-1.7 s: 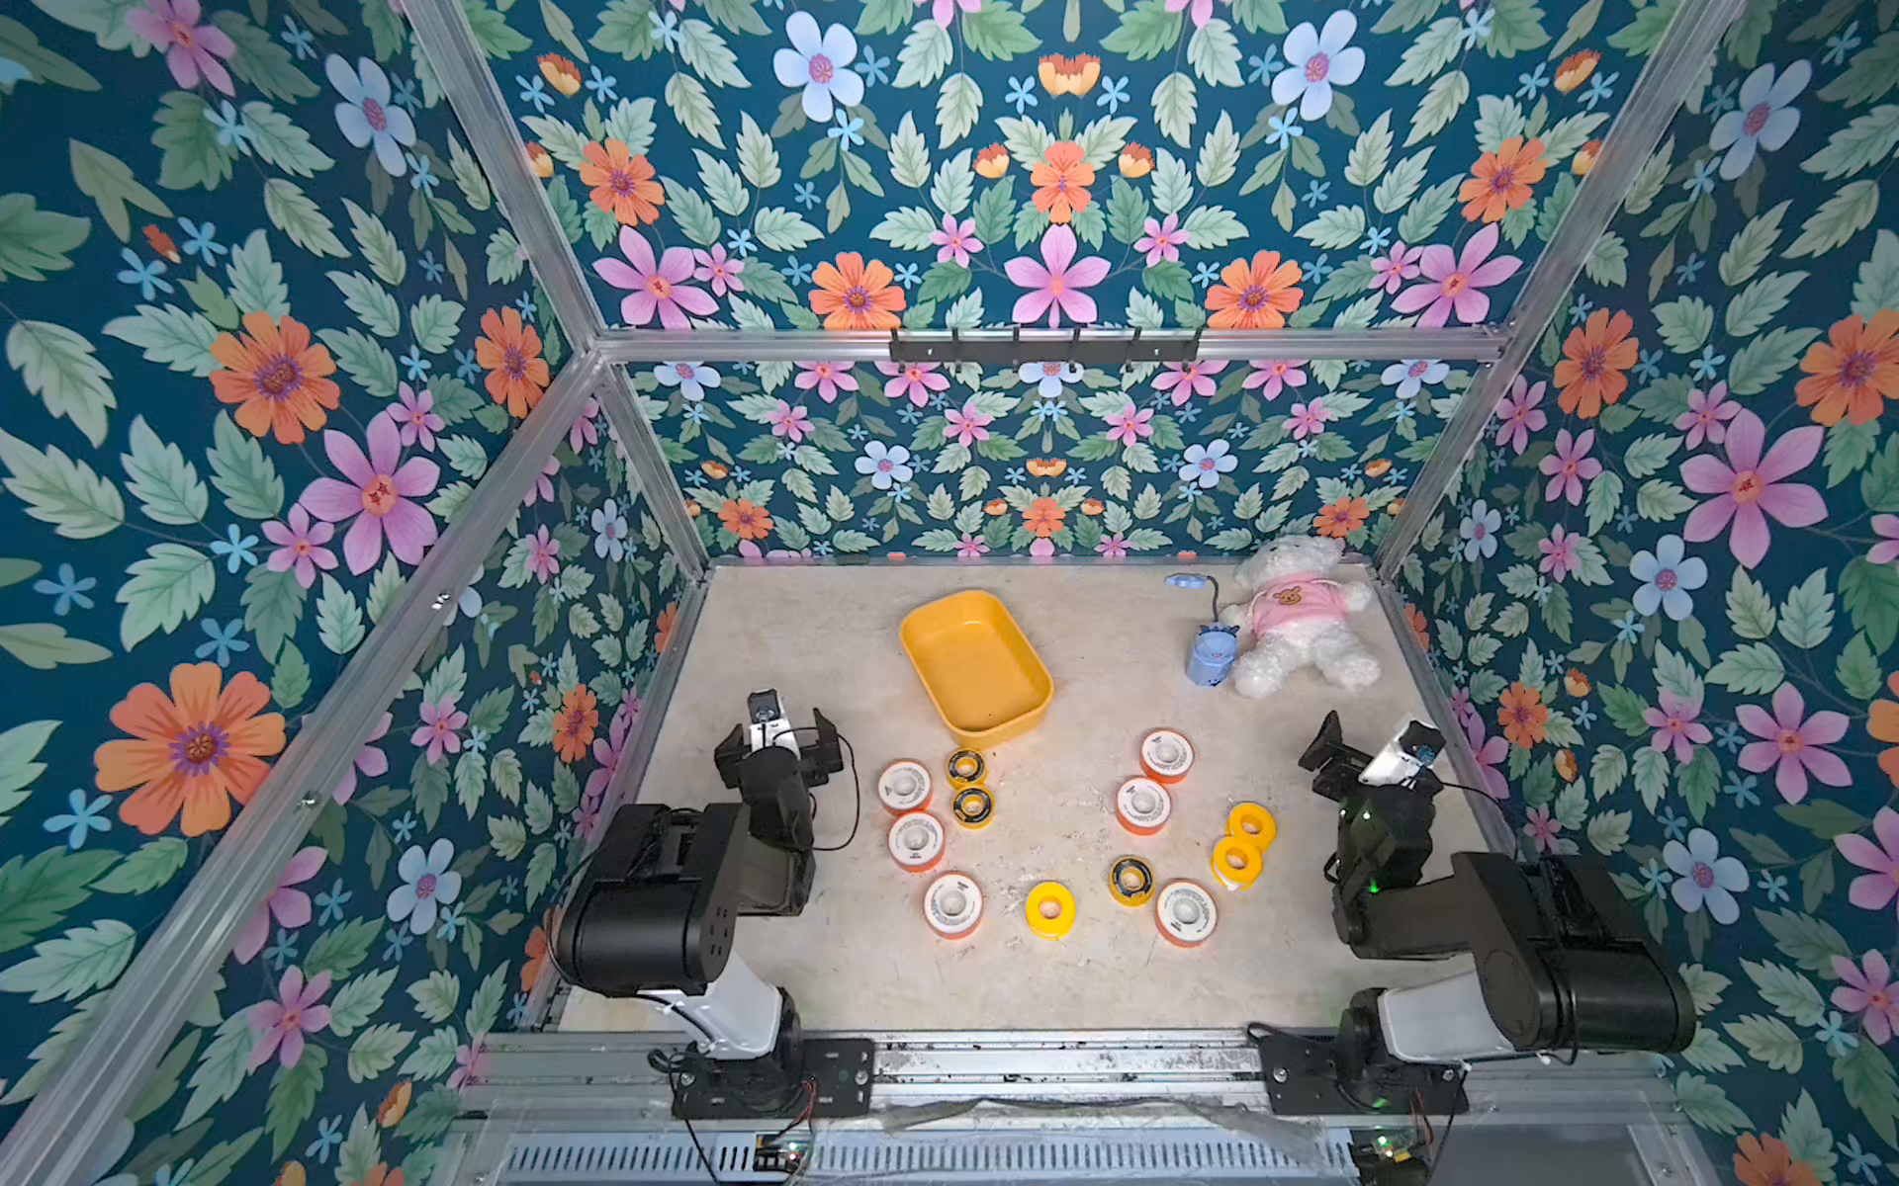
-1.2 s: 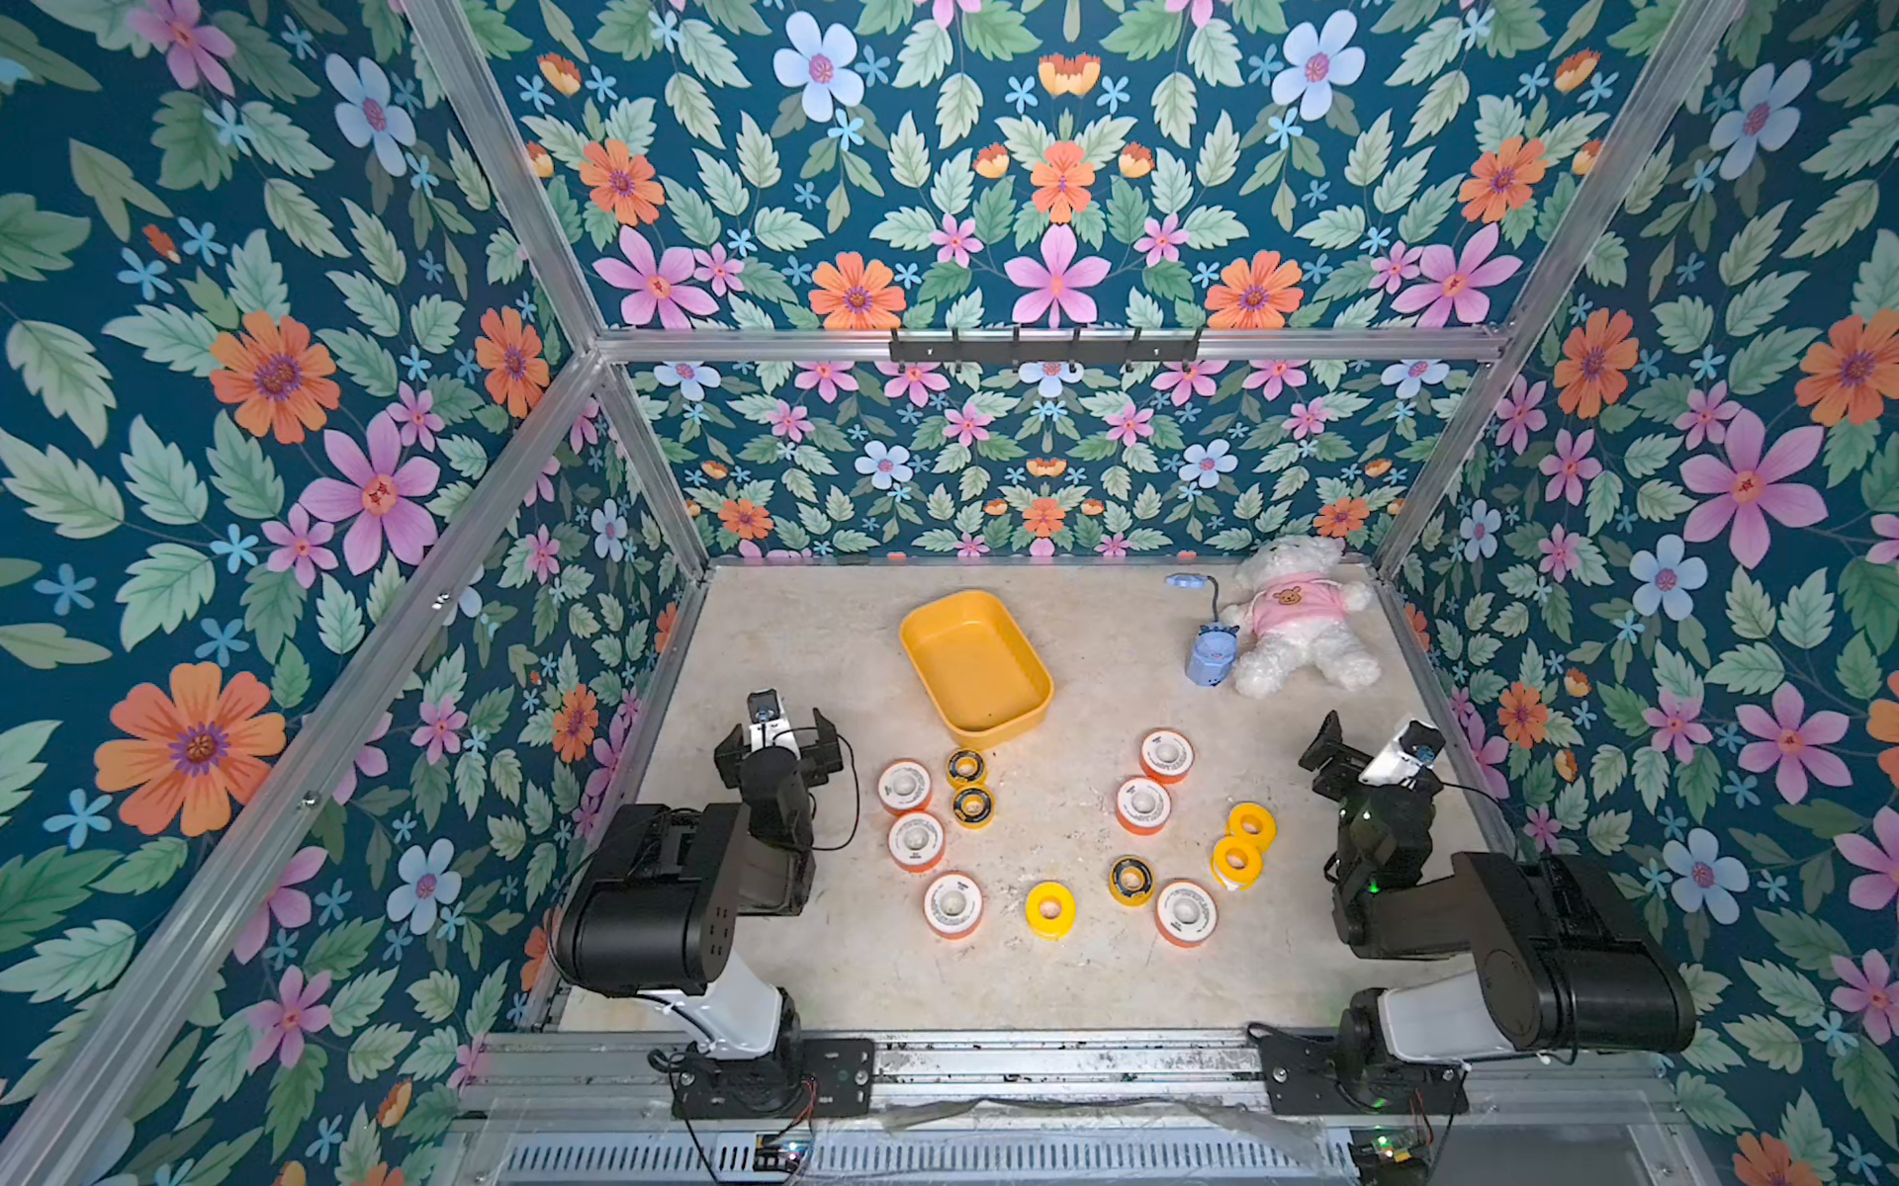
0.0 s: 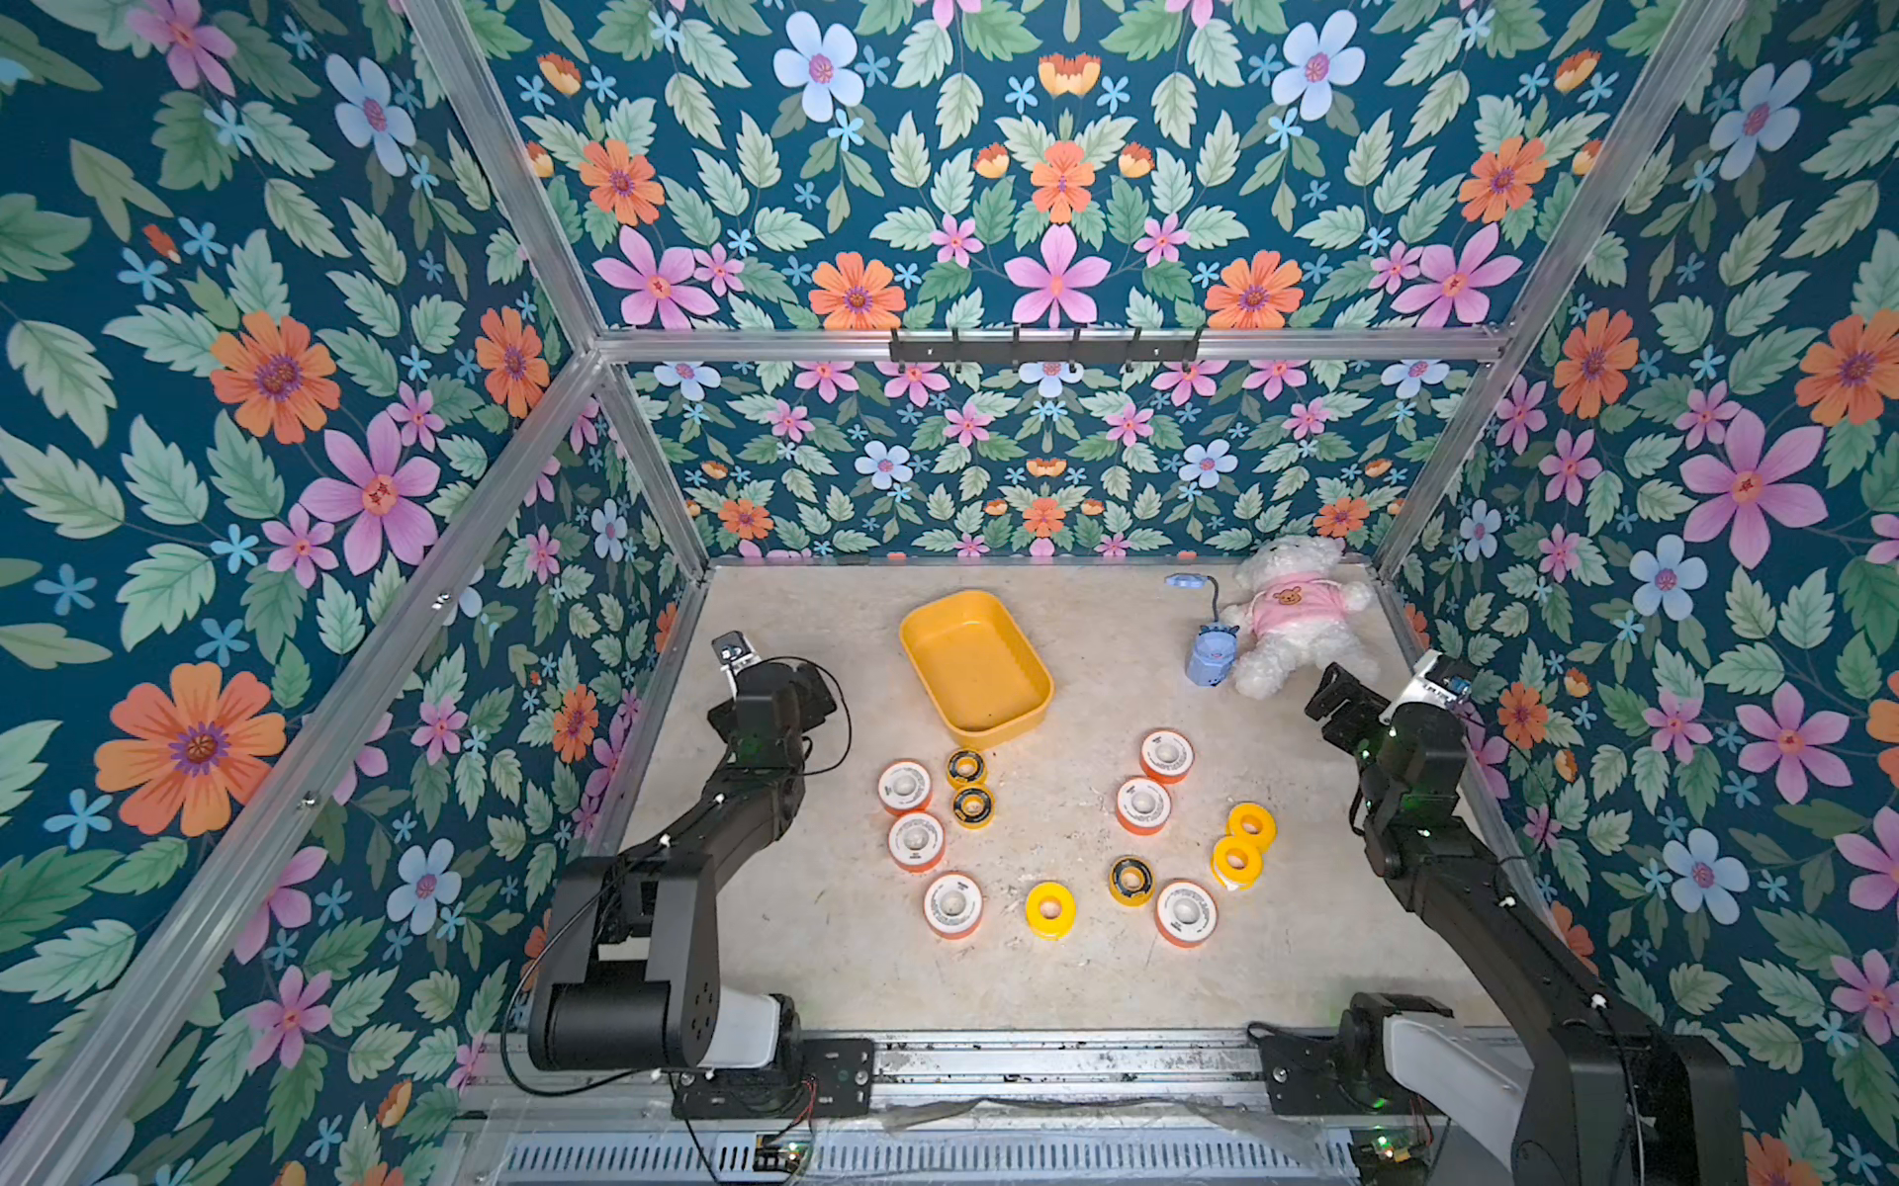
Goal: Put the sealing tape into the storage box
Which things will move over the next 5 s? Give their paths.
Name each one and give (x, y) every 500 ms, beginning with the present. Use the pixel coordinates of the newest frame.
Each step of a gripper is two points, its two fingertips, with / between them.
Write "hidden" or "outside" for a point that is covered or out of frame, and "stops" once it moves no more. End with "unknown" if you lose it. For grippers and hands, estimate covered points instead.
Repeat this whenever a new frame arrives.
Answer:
yellow storage box: (976, 664) (979, 664) (981, 664) (1003, 671) (1035, 702) (1050, 736) stops
left gripper: (748, 685)/(813, 667) (821, 671)/(864, 668) (894, 658)/(914, 670) (941, 657)/(954, 671) (971, 683)/(986, 691) (985, 715)/(1000, 720) (987, 714)/(1004, 724) (955, 729)/(980, 738) (923, 747)/(955, 753) stops
right gripper: (1306, 712)/(1332, 664) (1291, 720)/(1310, 677) (1276, 729)/(1288, 689) (1271, 734)/(1280, 695) (1272, 737)/(1281, 698) (1254, 742)/(1259, 704) (1214, 755)/(1208, 716) (1178, 759)/(1175, 722) (1142, 762)/(1142, 726) stops

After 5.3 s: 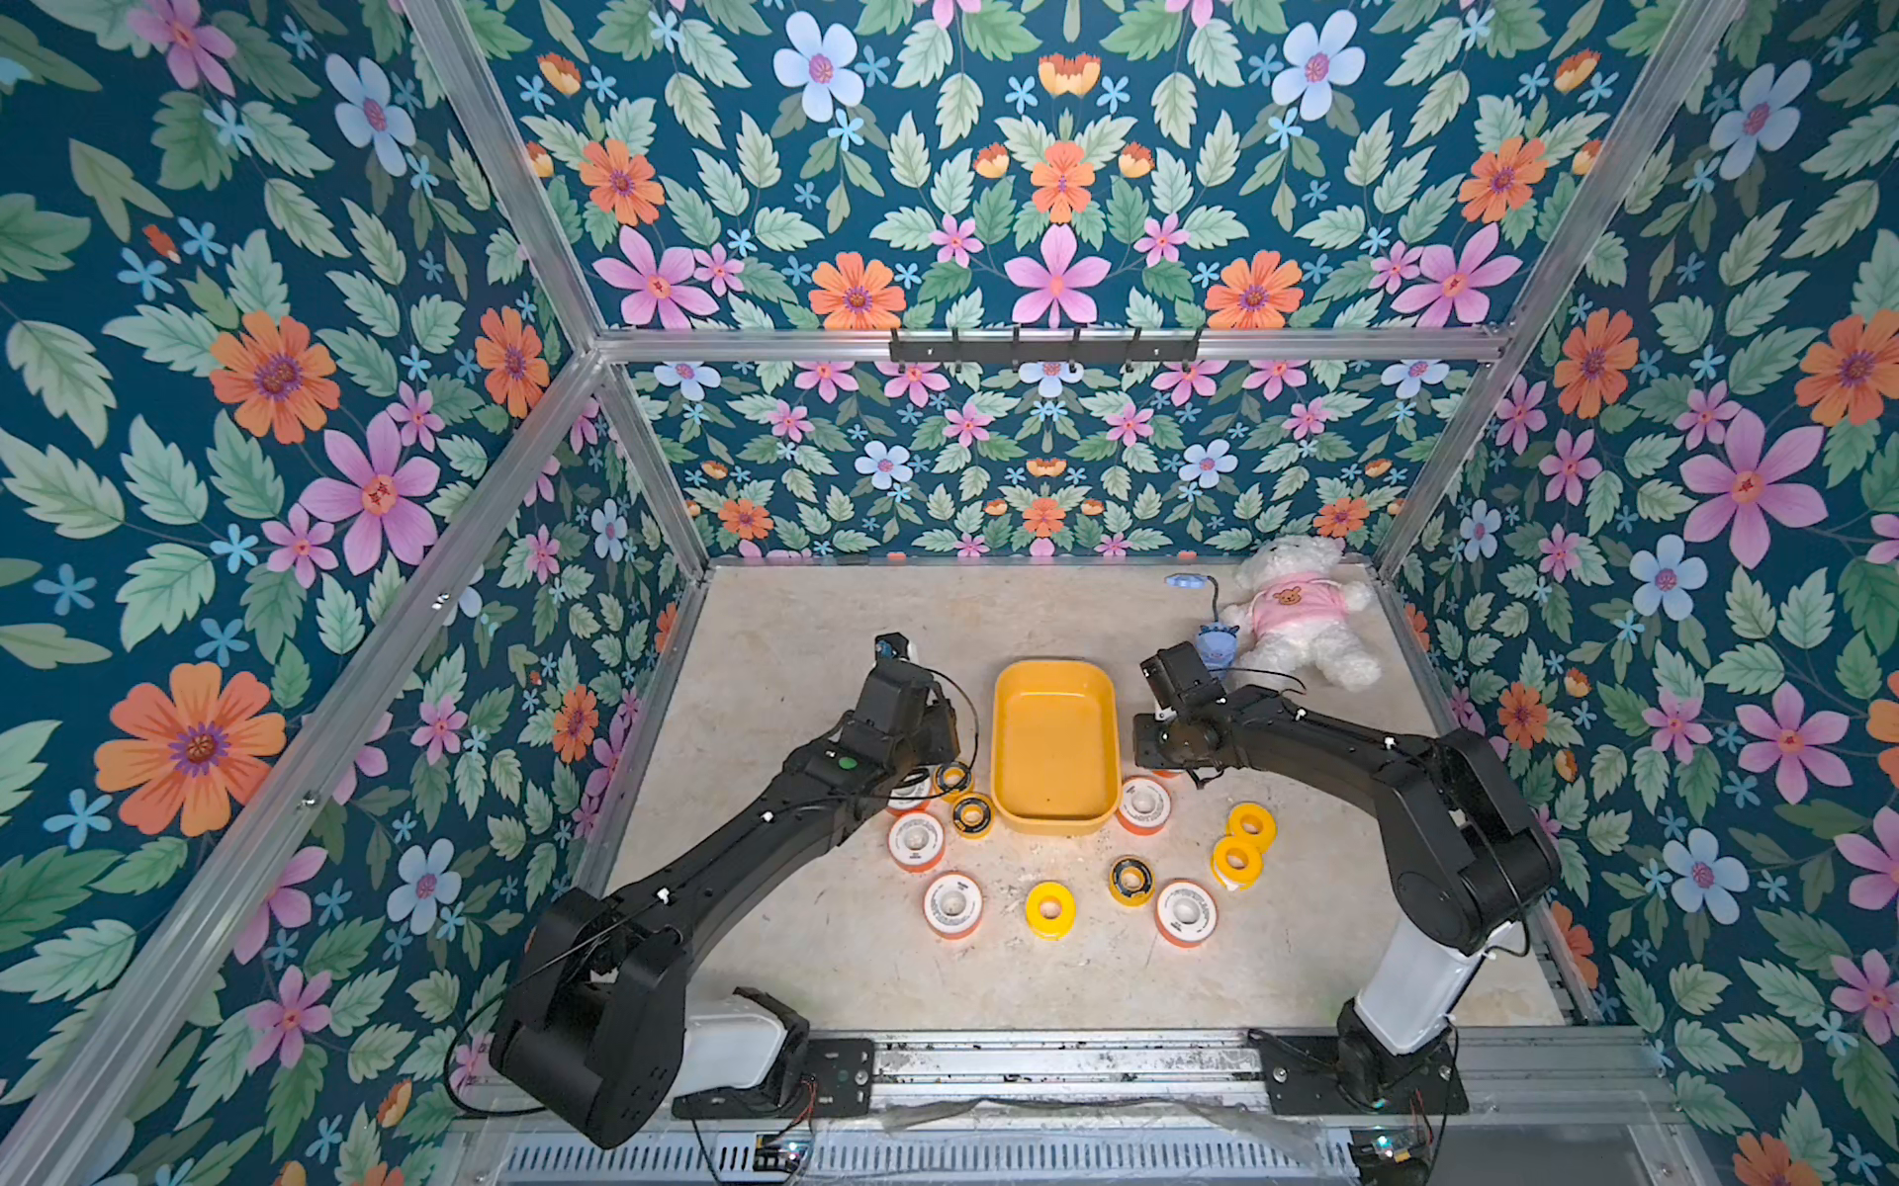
white and orange tape roll: (1163, 753) (1117, 717) (1080, 688) hidden hidden hidden (1086, 712) stops
left gripper: (920, 747)/(953, 753) (920, 747)/(953, 753) (920, 747)/(953, 753) (920, 747)/(953, 753) (914, 751)/(948, 759) (905, 757)/(941, 770) (895, 764)/(933, 781) (892, 770)/(923, 787) (891, 775)/(913, 793) stops
right gripper: (1139, 756)/(1142, 738) (1102, 723)/(1103, 705) (1070, 699)/(1070, 681) (1065, 712)/(1062, 692) (1076, 712)/(1073, 689) (1098, 702)/(1097, 676) (1120, 693)/(1120, 664) (1135, 699)/(1132, 669) (1147, 709)/(1141, 680) (1156, 718)/(1148, 688) (1150, 725)/(1141, 696)

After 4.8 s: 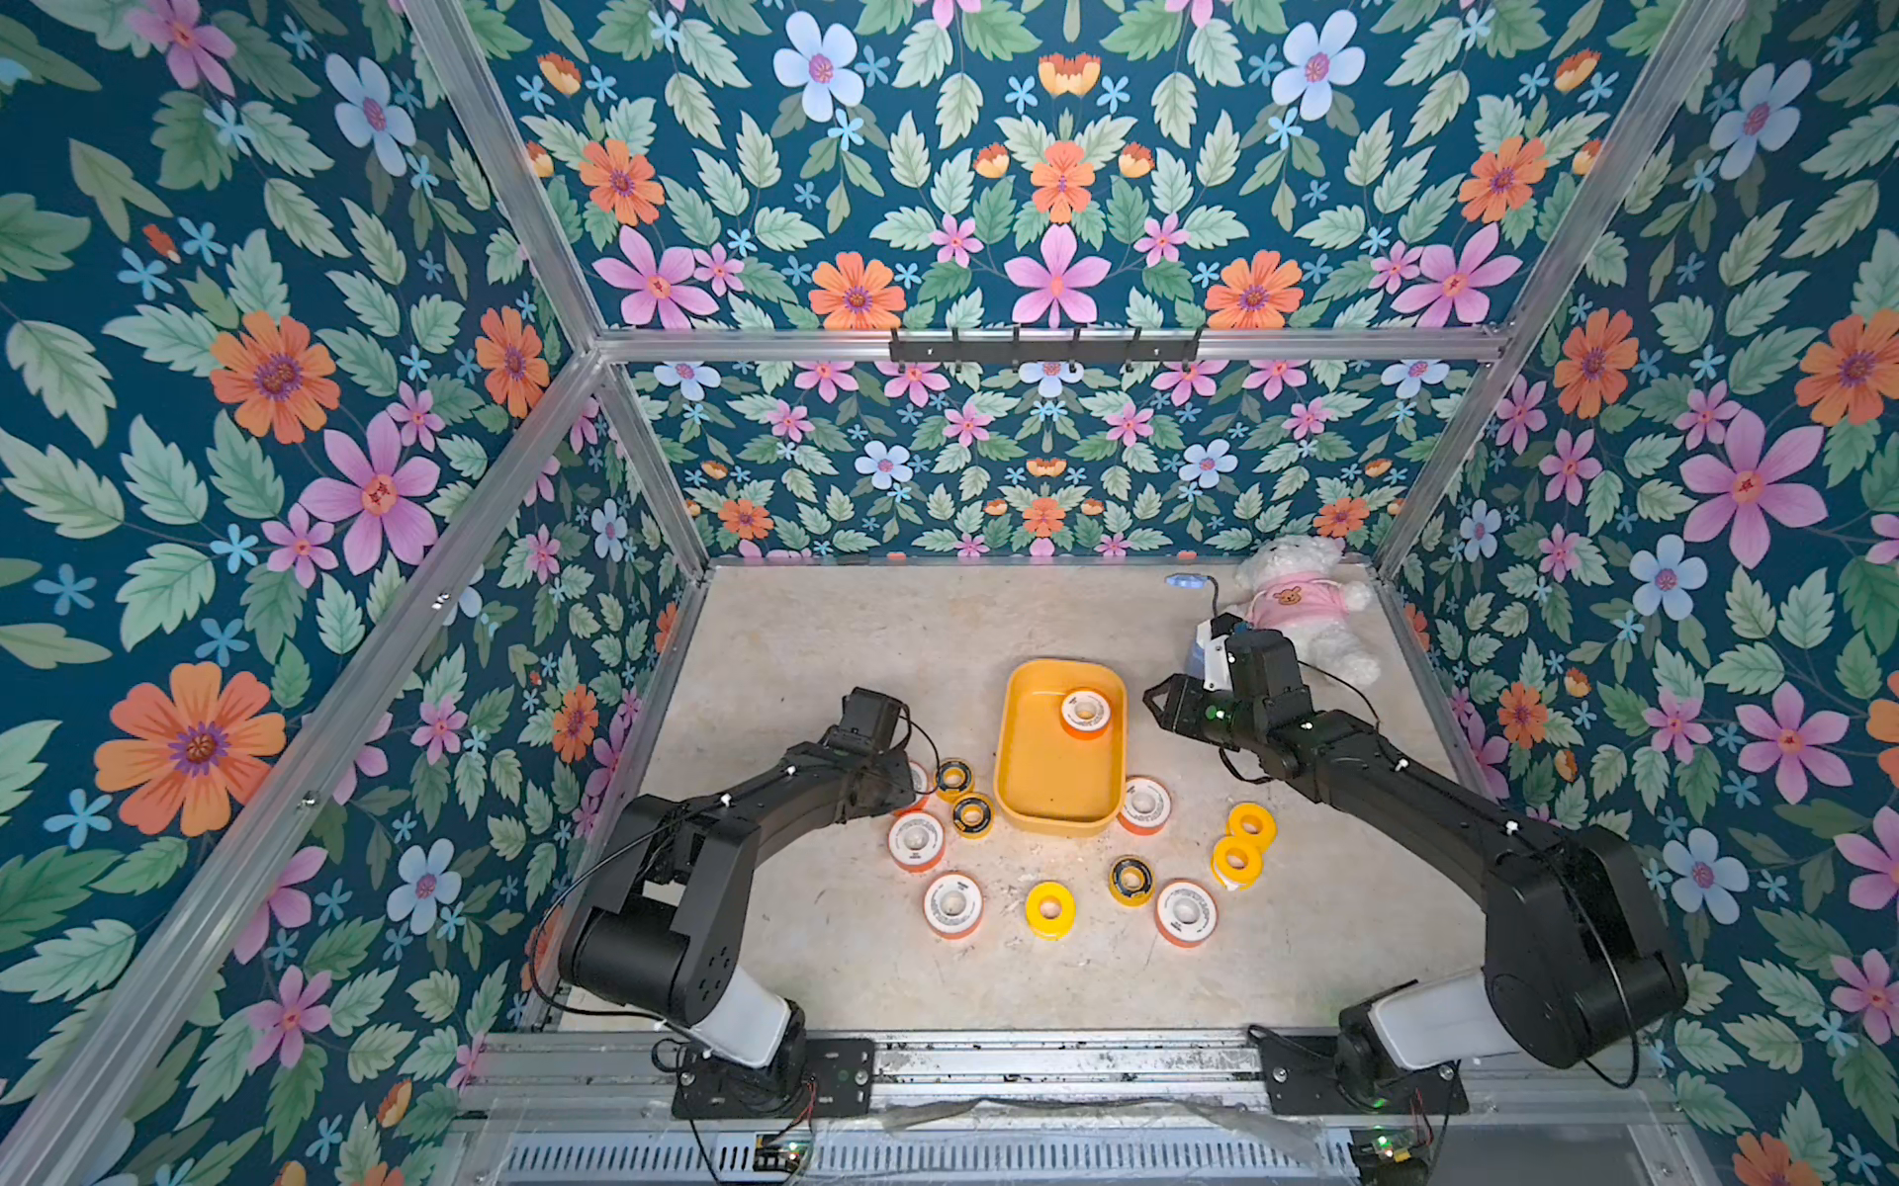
white and orange tape roll: (902, 783) (896, 765) (944, 741) (995, 745) (1046, 749) (1061, 753) stops
left gripper: (893, 780)/(905, 795) (884, 762)/(899, 780) (929, 738)/(944, 759) (980, 740)/(993, 760) (1031, 741)/(1043, 762) (1049, 746)/(1058, 764) (1055, 750)/(1066, 767) (1056, 741)/(1067, 762) (1056, 730)/(1066, 754) (1044, 718)/(1056, 747) (994, 735)/(1015, 759)
right gripper: (1154, 718)/(1145, 688) (1142, 735)/(1134, 709) (1119, 738)/(1116, 715) (1112, 734)/(1109, 712) (1105, 730)/(1102, 709) (1101, 729)/(1098, 709) (1101, 729)/(1098, 709) (1108, 725)/(1103, 703) (1117, 719)/(1110, 696) (1134, 726)/(1125, 700) (1142, 792)/(1134, 765)

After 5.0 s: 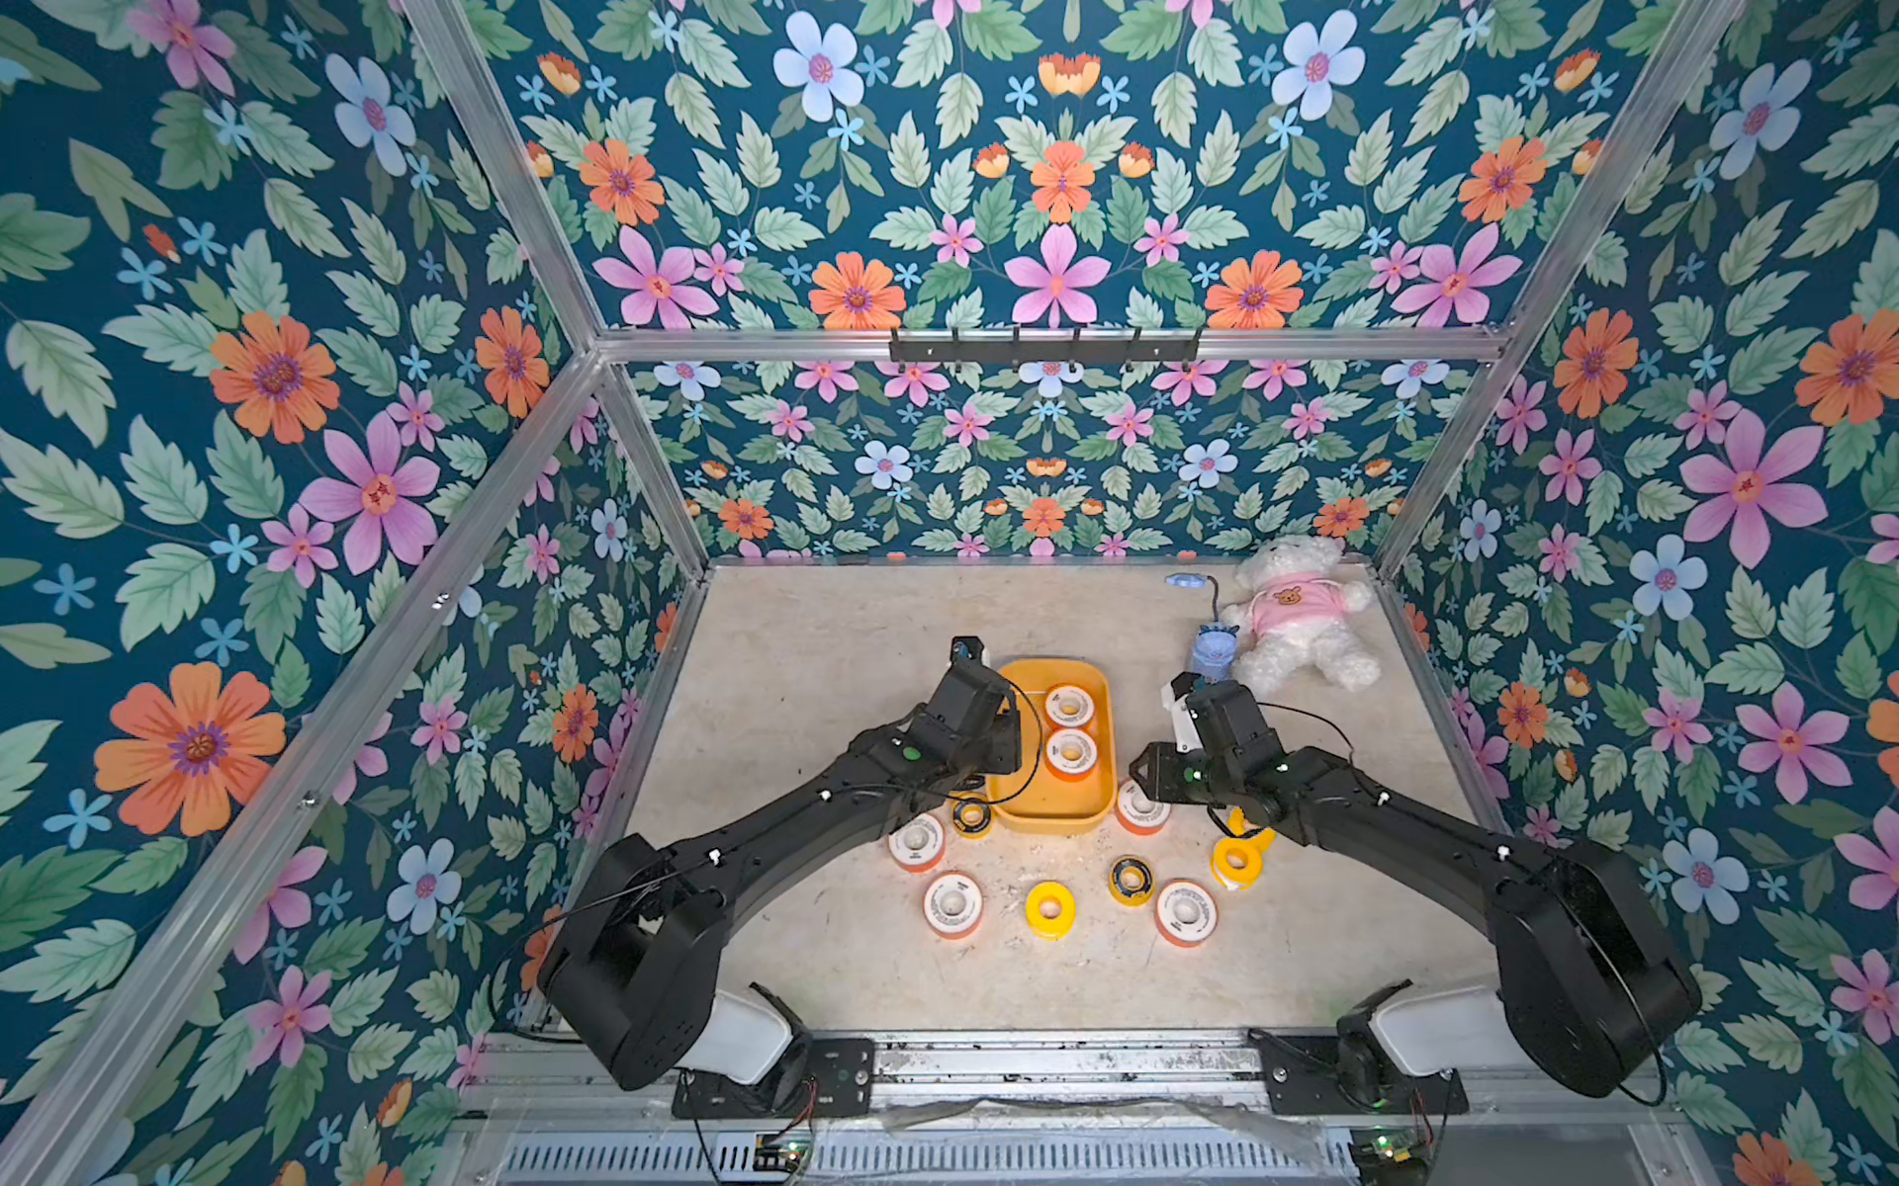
white and orange tape roll: (1142, 804) (1146, 807) (1151, 809) (1157, 809) (1154, 809) hidden hidden (1139, 753) (1087, 749) (1059, 769) hidden
right gripper: (1142, 792)/(1134, 765) (1139, 805)/(1132, 780) (1139, 815)/(1133, 792) (1144, 816)/(1138, 793) (1137, 819)/(1133, 799) (1130, 818)/(1127, 797) (1140, 810)/(1135, 789) (1137, 778)/(1131, 759) (1083, 757)/(1077, 740) (1052, 780)/(1046, 762) (1051, 800)/(1045, 782)

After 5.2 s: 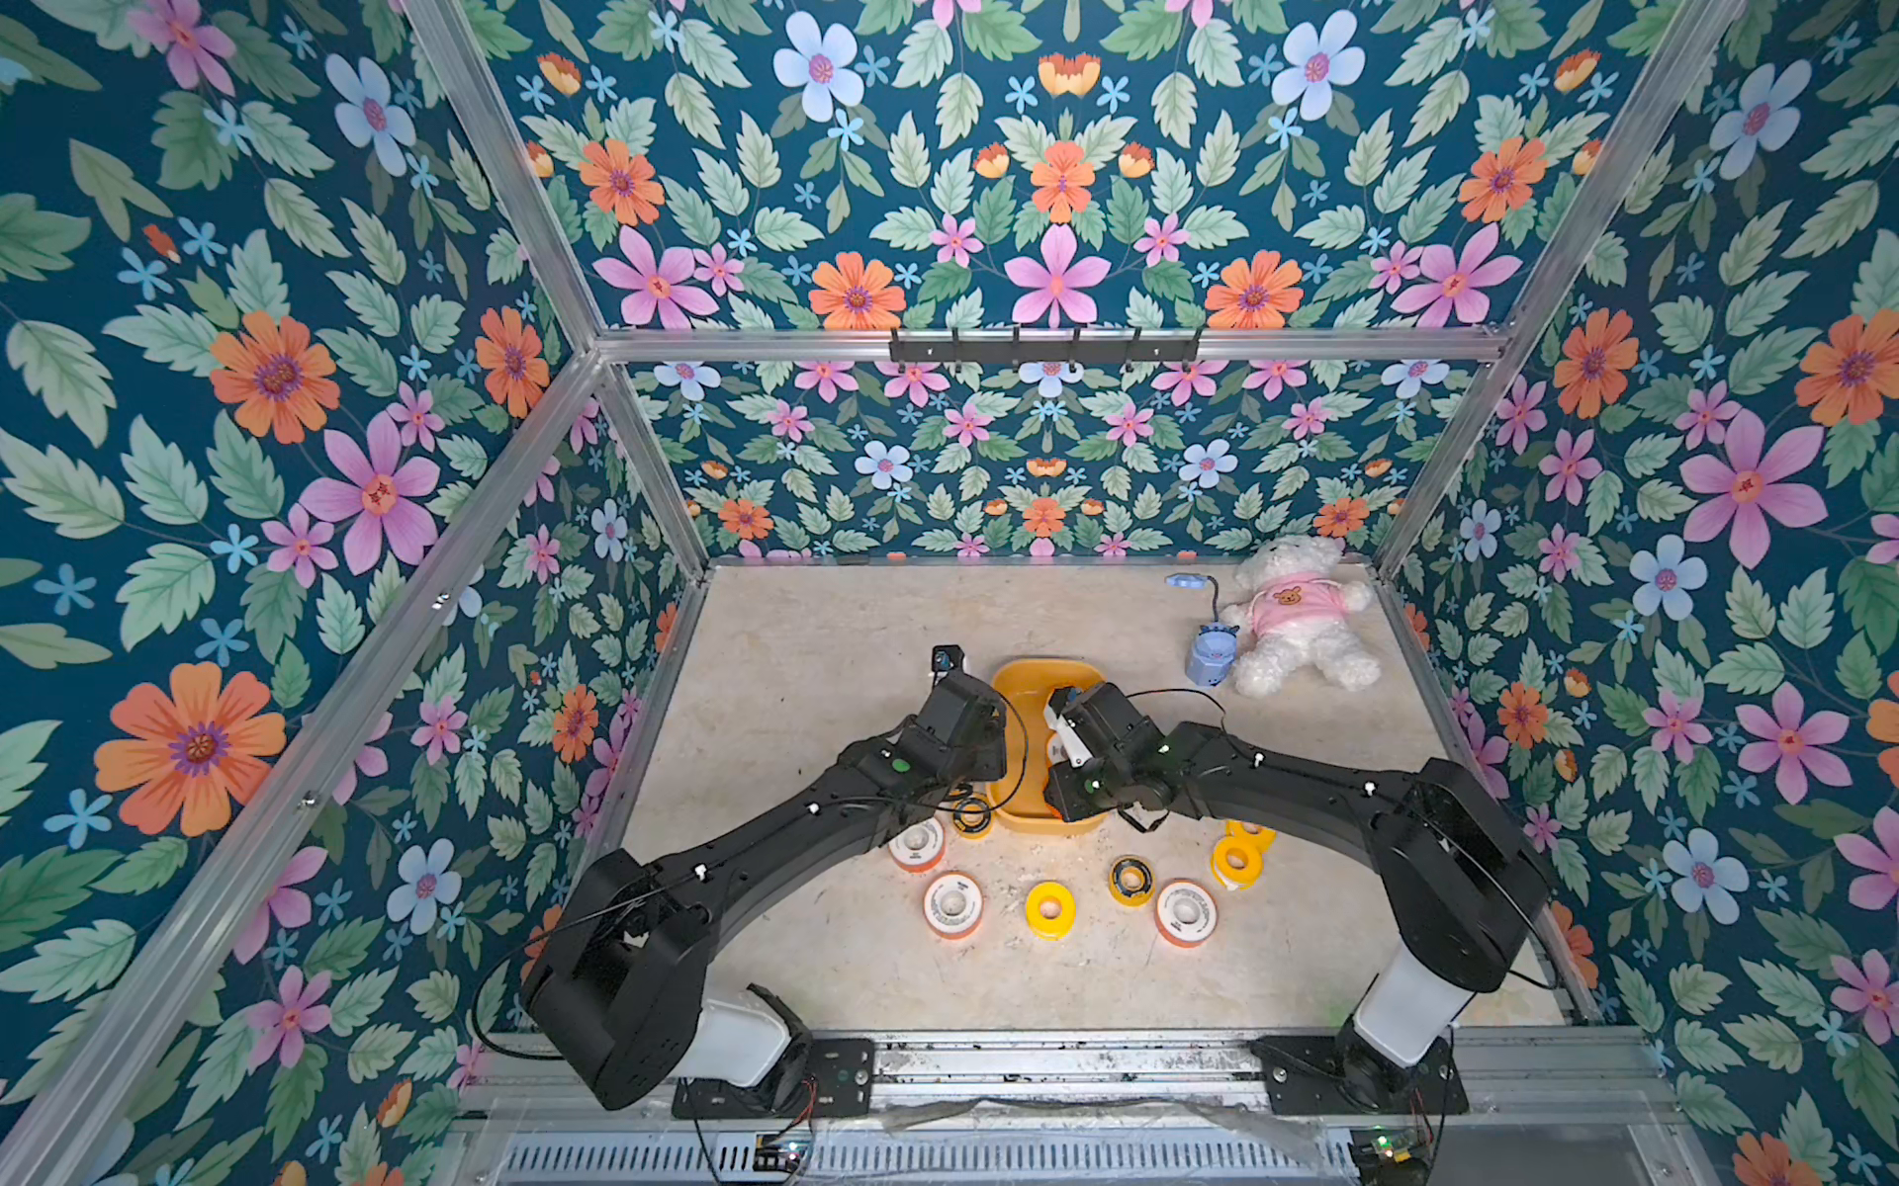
left gripper: (982, 744)/(1003, 768) (982, 744)/(1003, 768) (982, 744)/(1002, 768) (980, 744)/(1000, 768) (958, 751)/(981, 773) (938, 763)/(964, 781) (941, 768)/(965, 786) stops
right gripper: (1053, 806)/(1047, 789) (1057, 810)/(1051, 790) (1060, 813)/(1053, 791) (1062, 815)/(1053, 787) (1086, 775)/(1077, 743) (1111, 751)/(1104, 723) (1117, 747)/(1114, 722) stops

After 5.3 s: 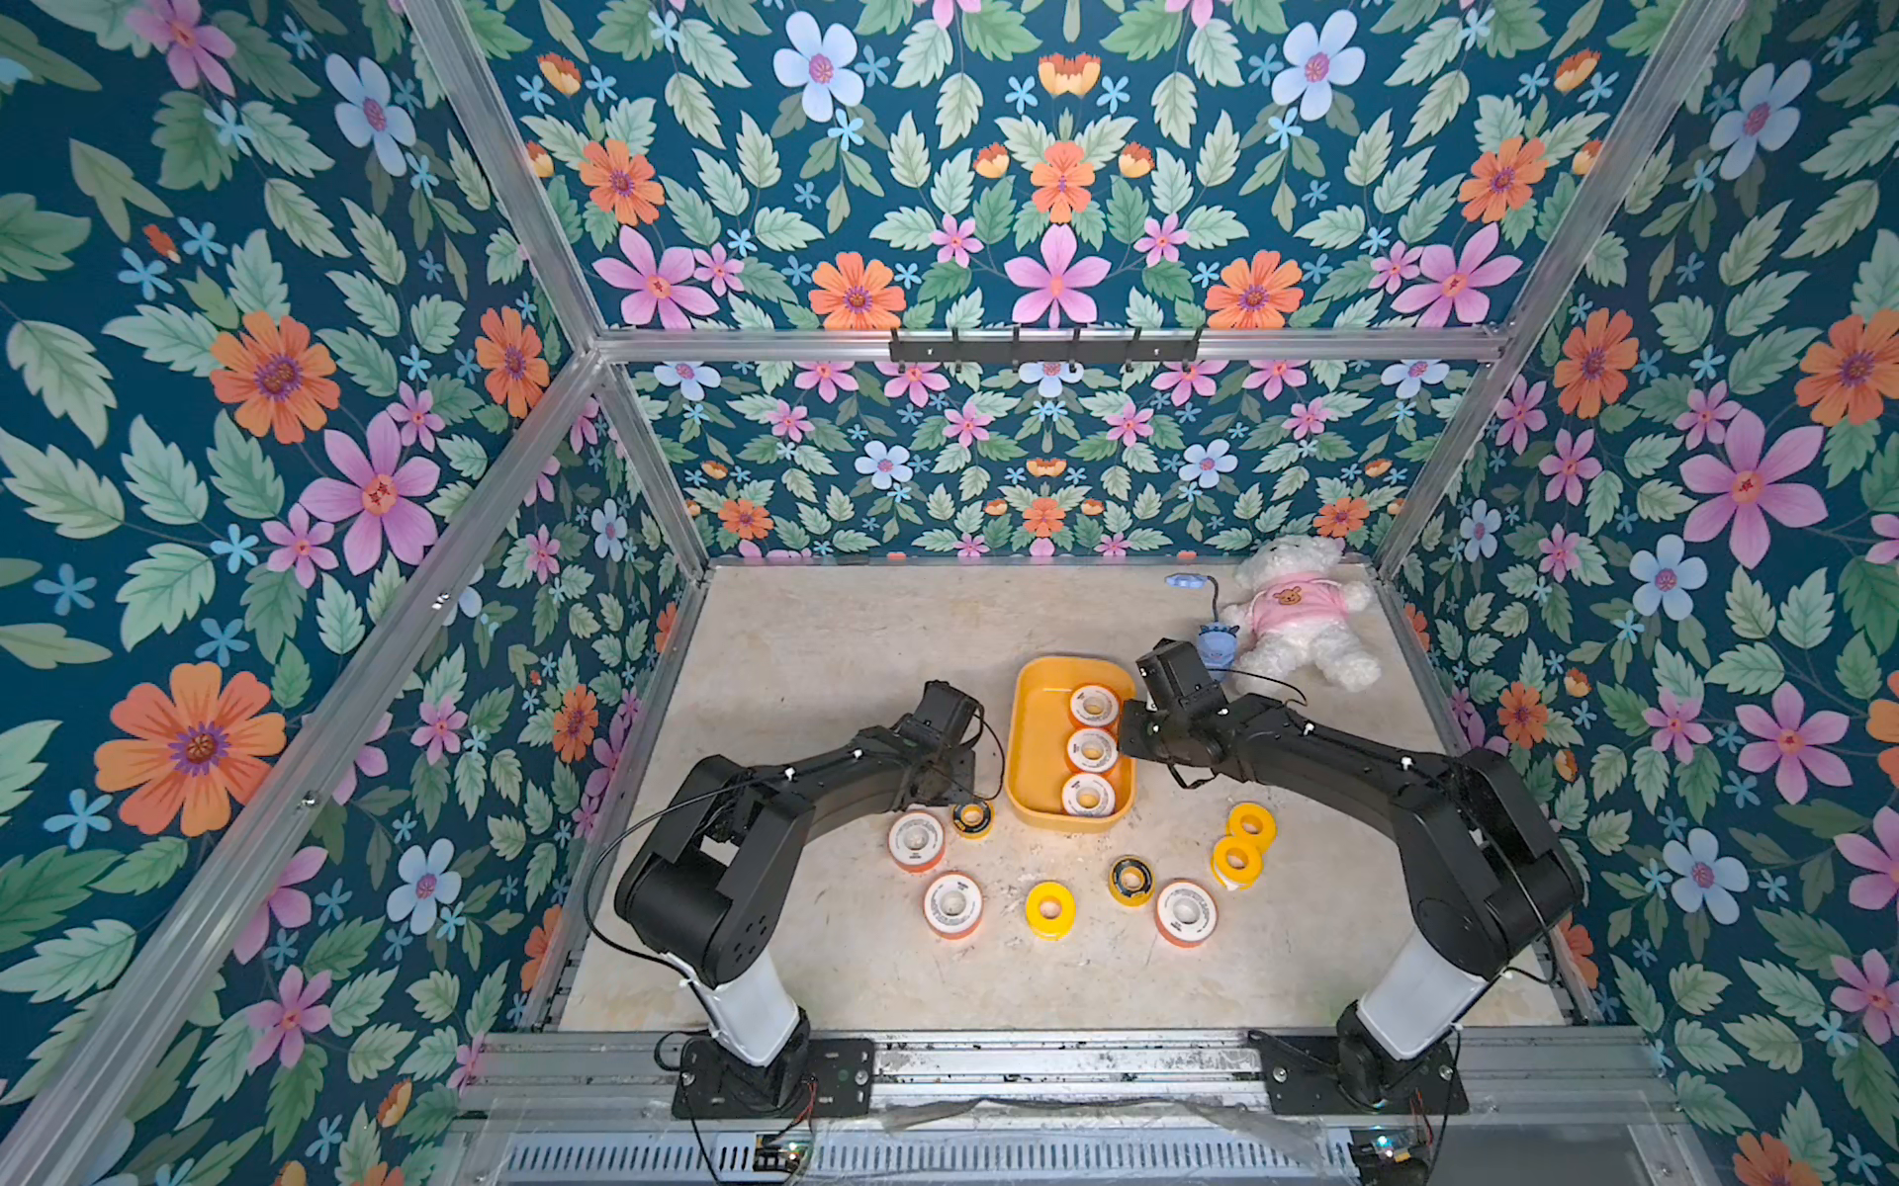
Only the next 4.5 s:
yellow storage box: (1071, 741) (1053, 744) (1039, 747) stops
white and orange tape roll: (1095, 706) (1074, 709) (1053, 709) stops
white and orange tape roll: (1092, 750) (1074, 753) (1059, 756) stops
left gripper: (953, 777)/(967, 792) (958, 753)/(973, 768) (988, 718)/(1003, 732) (1012, 712)/(1024, 726) (1021, 715)/(1030, 732) (1019, 713)/(1030, 732) (1018, 712)/(1030, 732) (1018, 712)/(1030, 732) (1013, 697)/(1025, 720) (992, 707)/(1008, 731)

